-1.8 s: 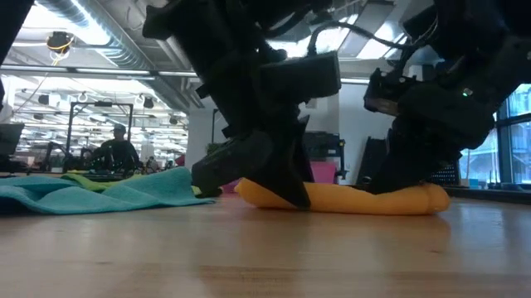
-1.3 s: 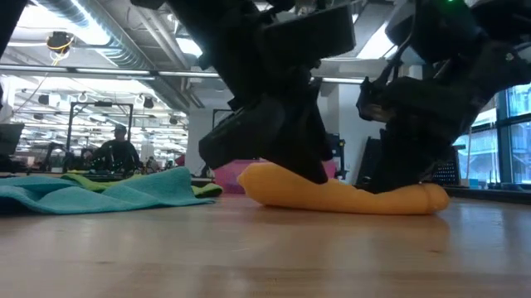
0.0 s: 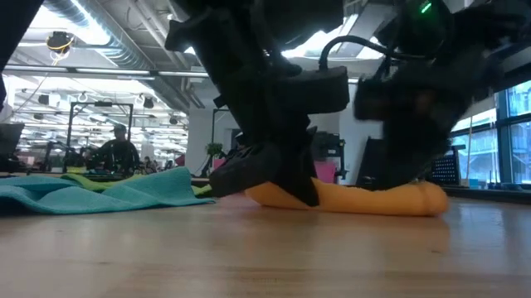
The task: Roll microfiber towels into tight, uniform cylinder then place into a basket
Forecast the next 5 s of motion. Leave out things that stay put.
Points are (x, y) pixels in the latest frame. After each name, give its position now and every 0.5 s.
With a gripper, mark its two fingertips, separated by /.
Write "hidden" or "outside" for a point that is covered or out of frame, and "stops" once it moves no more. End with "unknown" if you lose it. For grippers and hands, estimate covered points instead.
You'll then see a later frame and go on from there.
orange microfiber towel: (342, 196) (337, 191) (334, 190) (333, 190) (332, 190) (327, 190) (322, 190) stops
robot's left gripper: (311, 205)/(310, 206) (309, 206)/(309, 206) (310, 201)/(310, 201) (310, 200)/(310, 200) (310, 199)/(310, 199) (309, 198)/(309, 197) (302, 199)/(302, 199) (301, 200)/(301, 200) (301, 200)/(301, 200) (304, 199)/(303, 199) (309, 175)/(306, 176)
robot's right gripper: (376, 198)/(376, 198) (389, 120)/(388, 120) (388, 147)/(383, 147) (373, 182)/(356, 165) (377, 192)/(364, 177) (373, 223)/(364, 207) (359, 204)/(349, 188) (374, 204)/(359, 183) (371, 211)/(357, 186) (373, 214)/(363, 198) (371, 213)/(367, 207)

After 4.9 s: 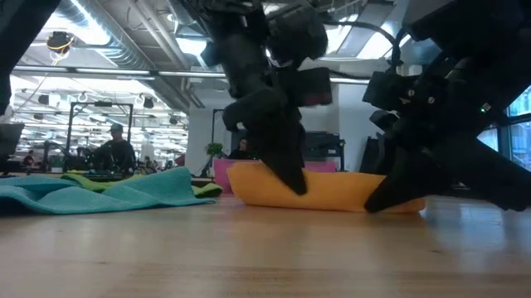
orange microfiber towel: (324, 189) (319, 188) (319, 189) (317, 173) (310, 153) (291, 123) (281, 146) (270, 170) stops
robot's left gripper: (307, 189)/(303, 190) (297, 161)/(289, 168) (278, 172)/(269, 185) (254, 201)/(251, 205) (258, 141)/(257, 141) (252, 127)/(252, 127) (248, 155)/(248, 155) (237, 173)/(237, 174) (229, 163)/(227, 166) (229, 134)/(228, 135) (243, 78)/(244, 76)
robot's right gripper: (371, 212)/(367, 205) (368, 213)/(367, 210) (371, 216)/(369, 213) (368, 216)/(366, 213) (343, 148)/(343, 147) (317, 124)/(317, 123) (308, 160)/(309, 159) (300, 178)/(301, 177) (303, 164)/(305, 160) (310, 126)/(313, 125) (340, 92)/(342, 93)

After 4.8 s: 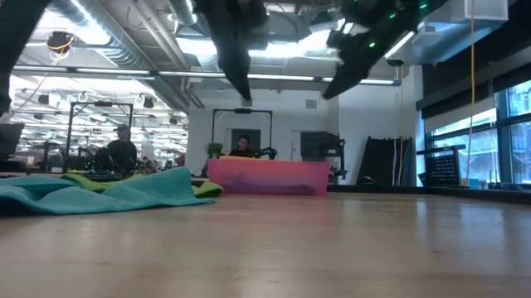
robot's left gripper: (247, 99)/(247, 98) (242, 67)/(243, 63) (235, 92)/(236, 89) (218, 111)/(217, 105) (211, 122)/(211, 118) (216, 117)/(216, 114) (214, 118)/(213, 114) (209, 132)/(205, 125) (121, 160)/(112, 158) (95, 177)/(76, 181) (95, 179)/(73, 183)
robot's right gripper: (325, 97)/(327, 98) (341, 85)/(341, 89) (331, 83)/(332, 86) (330, 78)/(329, 85) (322, 102)/(323, 106) (306, 127)/(306, 131) (305, 128)/(302, 129) (300, 120)/(296, 120) (298, 114)/(294, 113) (301, 121)/(297, 119) (300, 121)/(297, 119)

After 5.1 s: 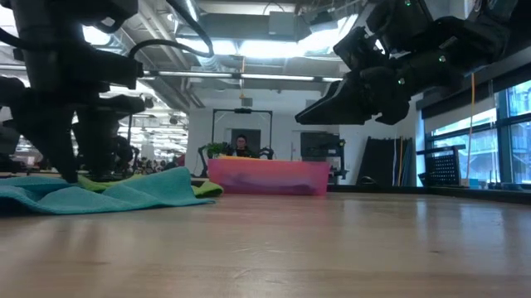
green microfiber towel: (137, 185) (138, 186) (140, 186) (145, 184) (150, 182) (151, 183) (159, 171) (179, 142) (196, 129) (202, 128) (202, 133)
teal microfiber towel: (98, 194) (99, 194) (101, 195) (107, 194) (114, 194) stops
robot's left gripper: (98, 178)/(76, 183) (101, 192)/(80, 199) (105, 196)/(87, 202) (111, 191)/(108, 192) (135, 176)/(130, 178) (148, 173)/(136, 176) (150, 172)/(149, 172) (191, 75)/(191, 75) (230, 8)/(230, 8) (232, 5)/(232, 5) (230, 23)/(230, 23)
robot's right gripper: (300, 121)/(297, 119) (300, 120)/(297, 119) (300, 120)/(297, 120) (300, 120)/(297, 120) (300, 120)/(297, 120) (300, 120)/(297, 120) (300, 120)/(297, 120) (299, 117)/(296, 118) (285, 94)/(286, 96) (238, 103)/(250, 106) (233, 105)/(251, 102)

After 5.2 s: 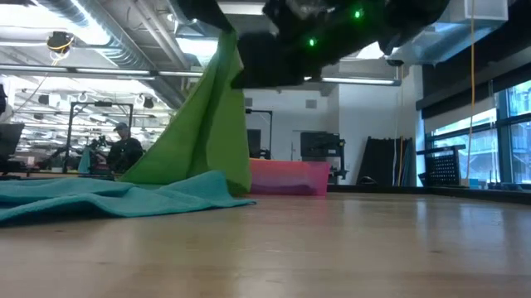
green microfiber towel: (202, 135) (210, 131) (233, 118) (236, 112) (235, 112) (235, 112) (235, 118) (236, 125) (231, 123) (240, 117) (258, 111)
robot's left gripper: (230, 30)/(230, 30) (241, 28)/(241, 28) outside outside outside outside (234, 15)/(234, 15) (231, 20)/(231, 20) (235, 16)/(235, 16) outside (248, 4)/(248, 4)
robot's right gripper: (235, 88)/(255, 86) (222, 73)/(242, 78) (251, 116)/(269, 106) (284, 125)/(298, 105) (278, 131)/(291, 114) (271, 102)/(283, 88) (279, 88)/(292, 74) (292, 80)/(308, 68) (261, 87)/(278, 83) (254, 78)/(270, 76) (281, 102)/(294, 90)

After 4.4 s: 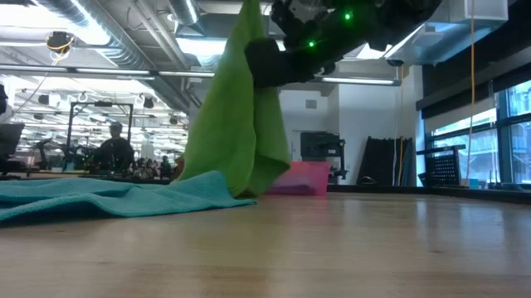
green microfiber towel: (236, 118) (254, 113) (272, 107) (290, 101) (303, 128) (316, 155) (326, 176) (323, 178) (319, 184) stops
robot's left gripper: outside (248, 3)/(248, 3) outside (248, 1)/(248, 1) (244, 48)/(244, 48) (208, 115)/(208, 115) (205, 143)/(205, 143) stops
robot's right gripper: (255, 83)/(271, 81) (280, 90)/(294, 78) (291, 135)/(298, 127) (327, 87)/(328, 87) (364, 59)/(364, 60) (396, 110)/(396, 111) (369, 168)/(368, 168) (402, 150)/(393, 146) (411, 172)/(392, 159) (398, 184)/(383, 166) (368, 164)/(358, 146)

